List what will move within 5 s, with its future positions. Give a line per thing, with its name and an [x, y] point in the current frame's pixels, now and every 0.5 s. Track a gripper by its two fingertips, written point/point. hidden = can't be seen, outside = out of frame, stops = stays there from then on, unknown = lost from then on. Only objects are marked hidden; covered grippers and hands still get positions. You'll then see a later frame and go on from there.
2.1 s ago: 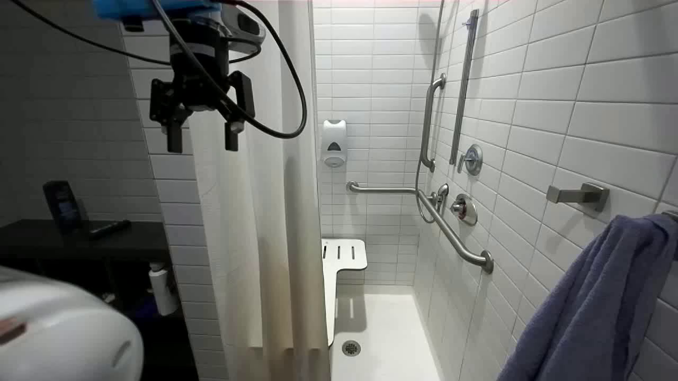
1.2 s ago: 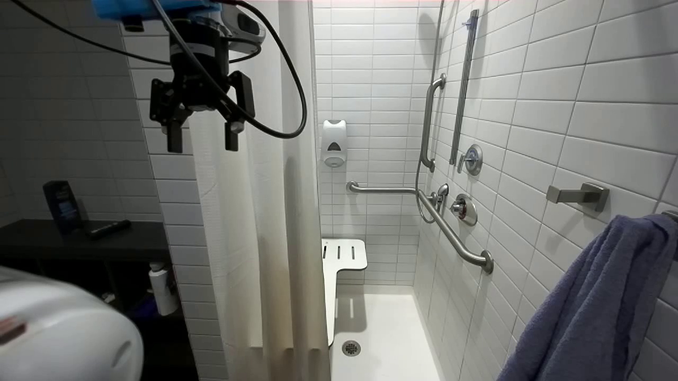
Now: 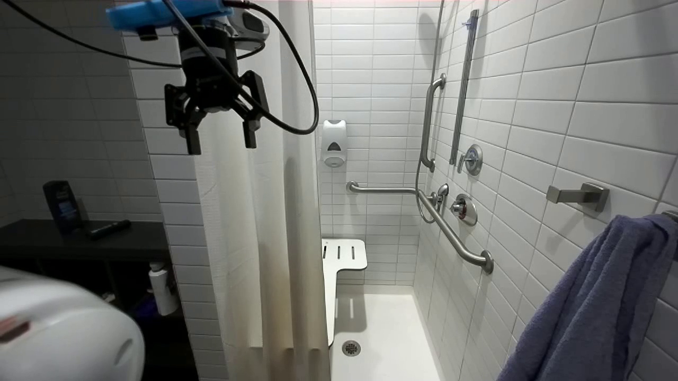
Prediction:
black two-finger gripper: [195, 153]/[251, 147] [215, 156]/[270, 146] [224, 157]/[279, 145] [224, 101]/[280, 82] [222, 40]/[280, 14] [223, 90]/[292, 64] [224, 128]/[294, 100] [226, 132]/[291, 104] [229, 124]/[287, 98] [233, 121]/[284, 95] [237, 107]/[281, 82]

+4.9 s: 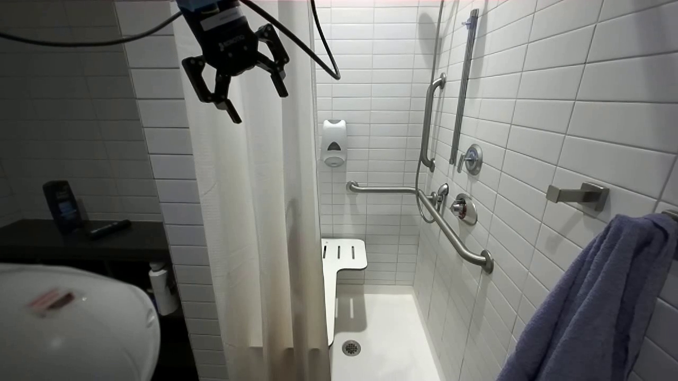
black two-finger gripper: [238, 122]/[284, 96] [231, 66]/[273, 44] [225, 29]/[264, 12] [226, 24]/[264, 7] [227, 23]/[265, 6] [229, 11]/[266, 2] [231, 6]/[266, 0] [232, 9]/[266, 0] [232, 15]/[266, 0] [226, 23]/[263, 0] [210, 22]/[251, 0]

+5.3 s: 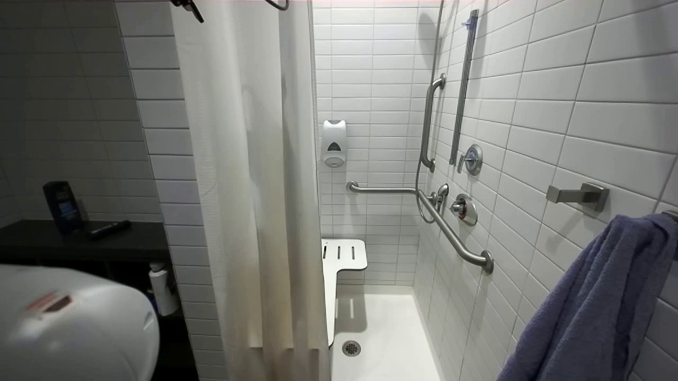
black two-finger gripper: [201, 21]/[245, 0] [195, 27]/[239, 11] [196, 25]/[240, 10] outside outside outside outside outside [245, 12]/[286, 0] [245, 13]/[286, 0] [247, 22]/[285, 6]

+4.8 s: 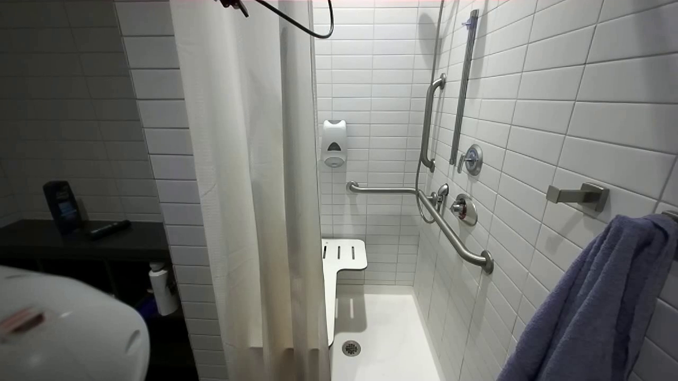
black two-finger gripper: [247, 16]/[287, 0] [248, 29]/[283, 13] [254, 21]/[278, 9] [260, 12]/[273, 4] [260, 9]/[264, 2] [254, 10]/[253, 3] [250, 11]/[244, 4] [260, 15]/[252, 6] [277, 11]/[271, 2] [261, 11]/[264, 1] [245, 11]/[256, 0]

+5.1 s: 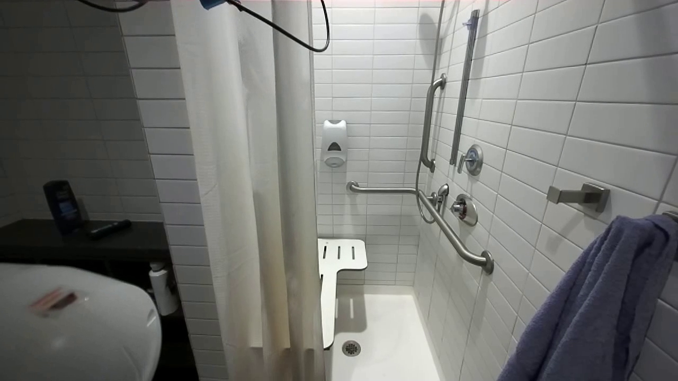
black two-finger gripper: [240, 11]/[254, 0] [241, 6]/[262, 0] [254, 11]/[276, 2] [265, 12]/[283, 4] [266, 4]/[281, 0] [264, 4]/[278, 0] outside outside outside [242, 3]/[255, 1] [206, 7]/[224, 3]

